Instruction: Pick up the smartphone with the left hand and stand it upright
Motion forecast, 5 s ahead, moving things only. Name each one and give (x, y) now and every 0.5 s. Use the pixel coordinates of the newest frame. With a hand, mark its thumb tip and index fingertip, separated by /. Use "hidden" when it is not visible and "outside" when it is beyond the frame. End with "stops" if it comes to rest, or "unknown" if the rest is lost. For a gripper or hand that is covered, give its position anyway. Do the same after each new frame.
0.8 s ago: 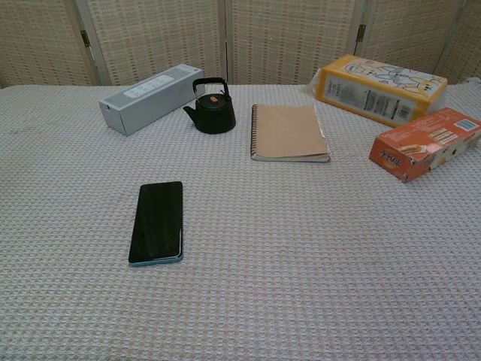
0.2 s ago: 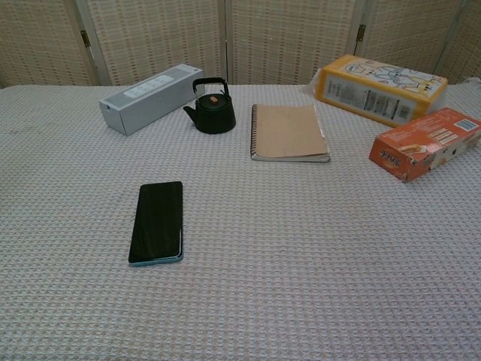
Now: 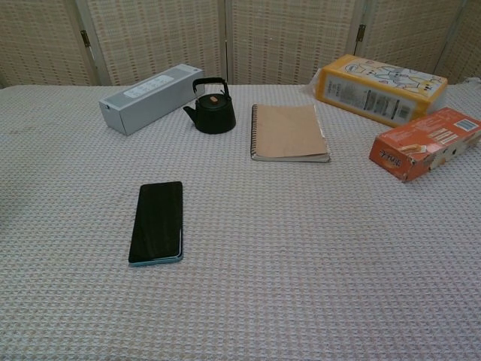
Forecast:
teal smartphone with black screen: (158, 222) (158, 222) (158, 222) (158, 222) (158, 222) (152, 222) (138, 223) (132, 225) stops
left robot hand: outside (44, 177)/(95, 130) (99, 186)/(151, 166) (143, 188)/(192, 190) (158, 187)/(197, 197) (148, 188)/(178, 201) (121, 189)/(156, 190) (100, 212)/(153, 184) (99, 243)/(157, 204) (110, 250)/(165, 212) (120, 254)/(172, 218)

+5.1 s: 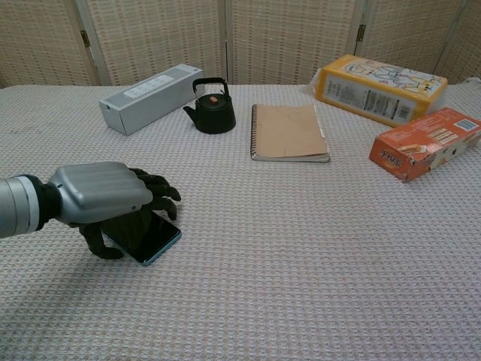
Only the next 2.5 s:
teal smartphone with black screen: (132, 225) (132, 226) (147, 220) (187, 205) (185, 191) (152, 182)
left robot hand: (123, 255)/(174, 219) (125, 255)/(171, 224) (143, 244)/(186, 210) (179, 217)/(219, 171) (176, 193)/(207, 156) (141, 179)/(172, 146)

